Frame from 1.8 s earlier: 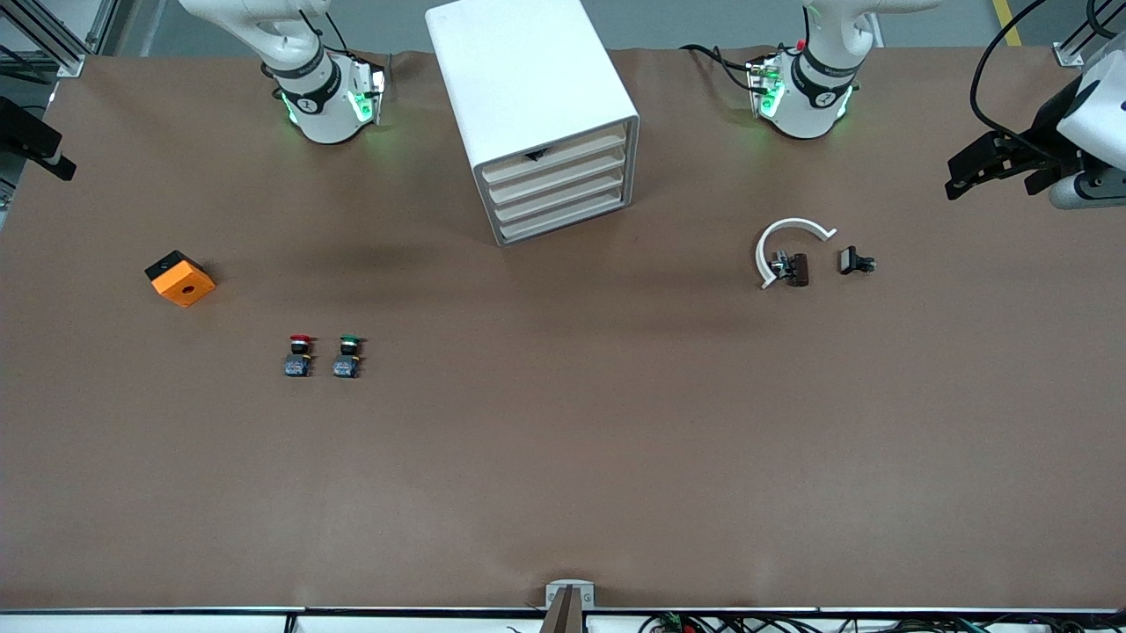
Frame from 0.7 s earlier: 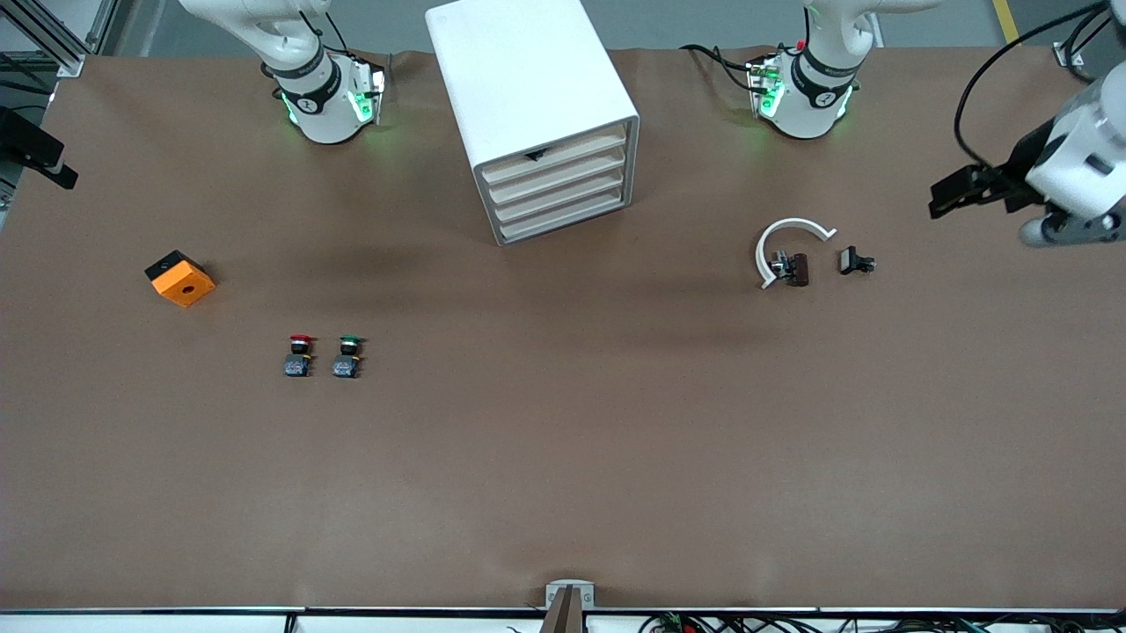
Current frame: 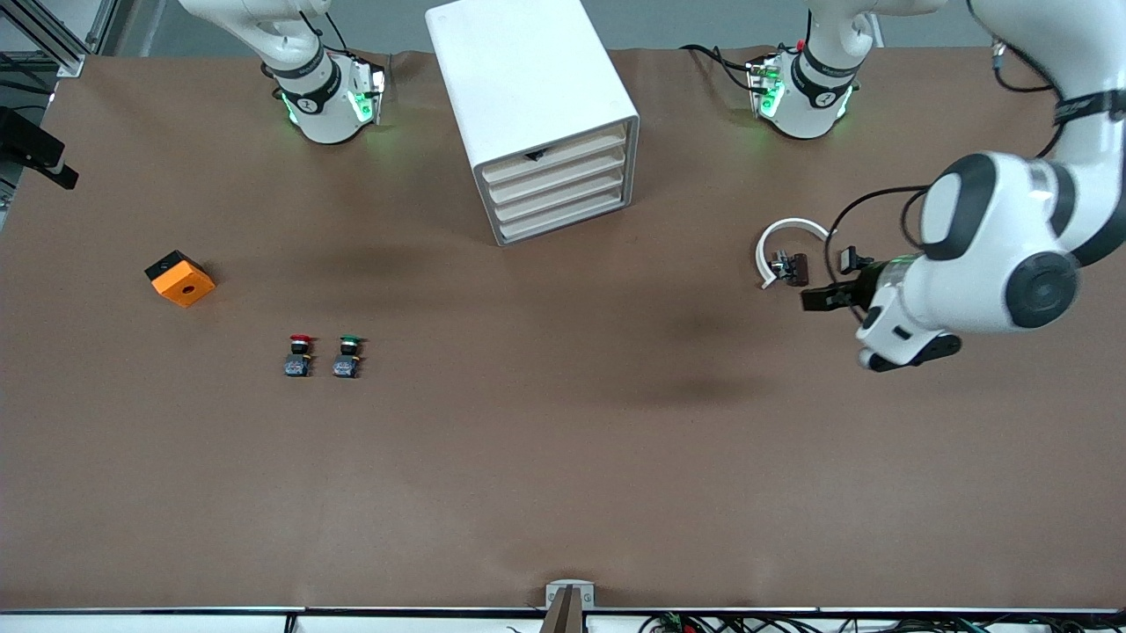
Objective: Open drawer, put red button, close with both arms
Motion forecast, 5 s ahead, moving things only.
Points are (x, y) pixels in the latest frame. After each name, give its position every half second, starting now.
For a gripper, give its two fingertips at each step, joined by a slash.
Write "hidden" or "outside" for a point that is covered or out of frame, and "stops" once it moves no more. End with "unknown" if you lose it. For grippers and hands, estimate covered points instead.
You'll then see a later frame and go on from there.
robot's left gripper: (808, 296)/(861, 284) (745, 314)/(788, 283) (703, 281)/(730, 239) (678, 233)/(693, 191) (651, 220)/(660, 179) (627, 212)/(628, 179) (607, 190)/(607, 166) (600, 175)/(600, 157) (597, 166)/(597, 160) (597, 166)/(597, 161) (603, 178)/(603, 173)
robot's right gripper: outside/(75, 182) (3, 182)/(79, 183) (37, 216)/(109, 217) (72, 244)/(139, 244) (71, 245)/(140, 245) (88, 268)/(152, 268) (112, 288)/(170, 289) (179, 316)/(230, 324) (217, 352)/(265, 360) (248, 373)/(294, 379) (259, 370)/(304, 375)

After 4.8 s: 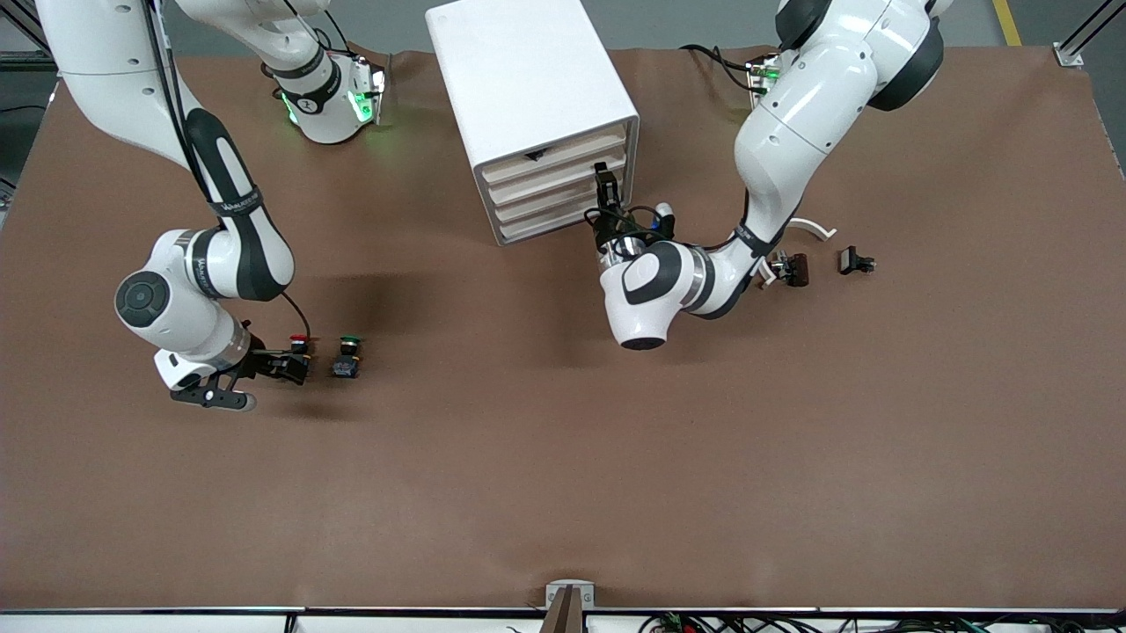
red push button: (297, 355) (297, 355) (297, 355) (294, 352) (340, 318) (413, 280) (489, 243) (545, 217) (561, 214) stops
white cabinet drawer: (544, 146) (553, 166) (562, 187) (567, 199) stops
robot's left gripper: (598, 168)/(598, 163) (610, 190)/(610, 186) (618, 211)/(618, 206) (623, 222)/(623, 217) (626, 233)/(625, 212) (625, 243)/(626, 210) (637, 253)/(650, 214) (643, 249)/(666, 206) (650, 260)/(686, 219) (638, 282)/(681, 250) (614, 297)/(658, 271)
robot's right gripper: (253, 372)/(298, 378) (265, 368)/(309, 373) (272, 364)/(314, 369) (284, 361)/(303, 364) (311, 335)/(331, 343) (437, 274)/(455, 287) (501, 240)/(517, 255) (527, 219)/(543, 233) (546, 216)/(562, 231) (547, 207)/(580, 236) (508, 224)/(549, 256)

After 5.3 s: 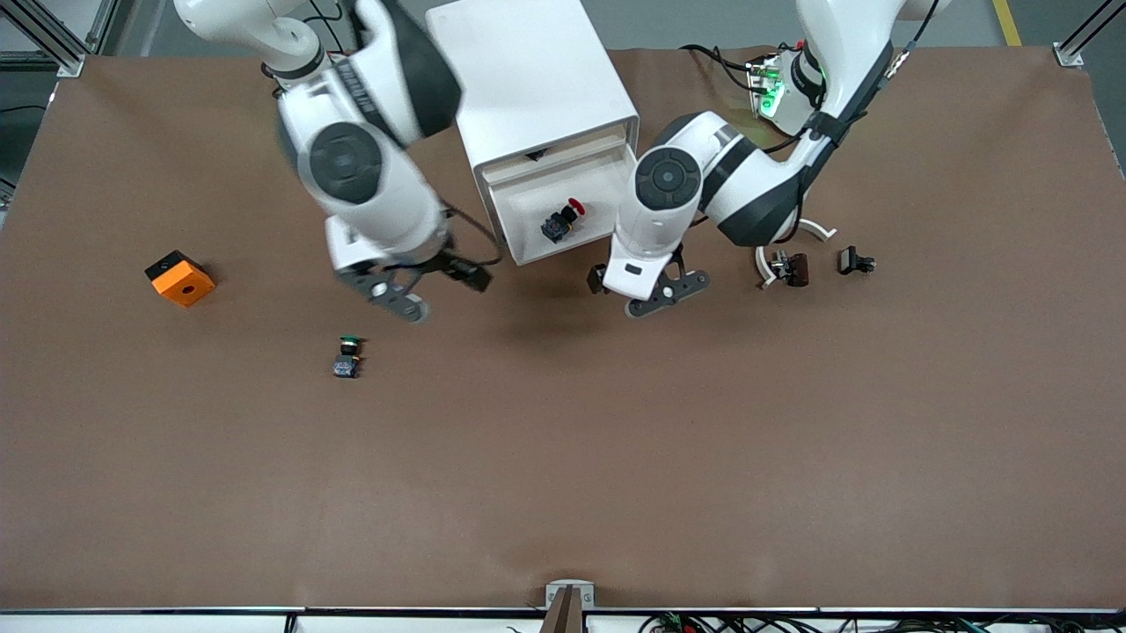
white cabinet drawer: (568, 200) (568, 200) (565, 194) (562, 187) (554, 170) (546, 153) stops
robot's left gripper: (605, 288)/(651, 268) (582, 267)/(628, 252) (581, 264)/(626, 247) (570, 250)/(615, 234) (557, 226)/(600, 209) (547, 210)/(588, 192) (545, 204)/(584, 184) (542, 206)/(582, 185) (568, 251)/(607, 226) (644, 310)/(679, 276) (737, 332)/(784, 313)
robot's right gripper: (422, 255)/(471, 282) (258, 275)/(317, 292) (108, 270)/(171, 274) (43, 254)/(109, 257) outside/(73, 240) (15, 218)/(82, 228) (5, 209)/(76, 214) (15, 187)/(85, 191) (9, 180)/(80, 185) (18, 182)/(95, 185) (15, 186)/(91, 190)

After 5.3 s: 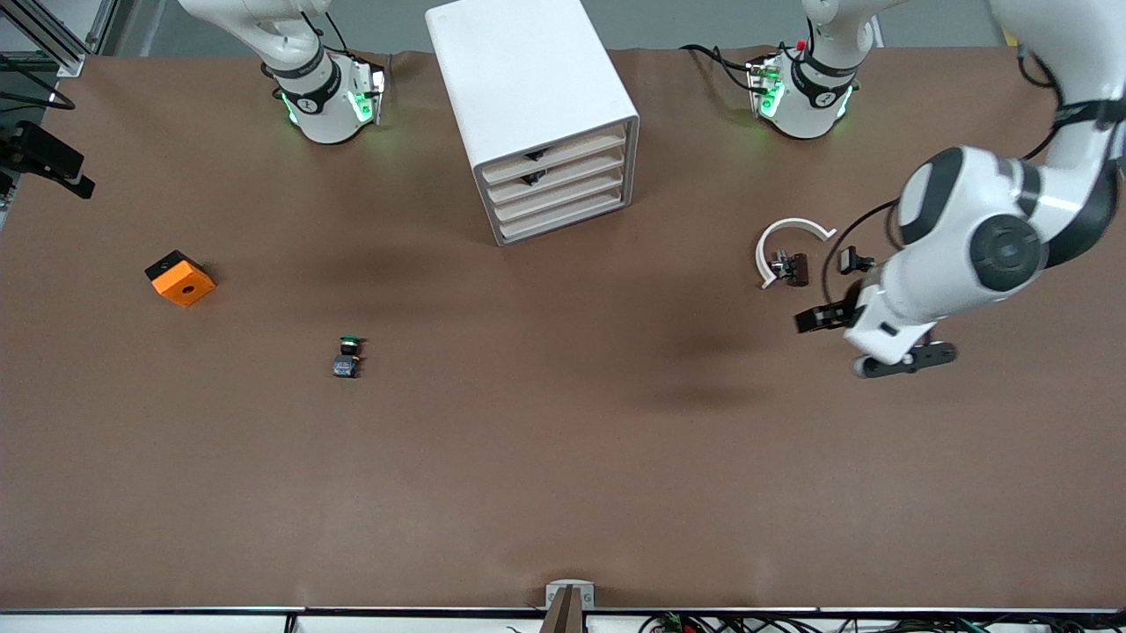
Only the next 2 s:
robot's left gripper: (806, 326)/(859, 316) (889, 272)/(953, 272) (902, 232)/(971, 234) (930, 209)/(1004, 209) (942, 189)/(1019, 189)

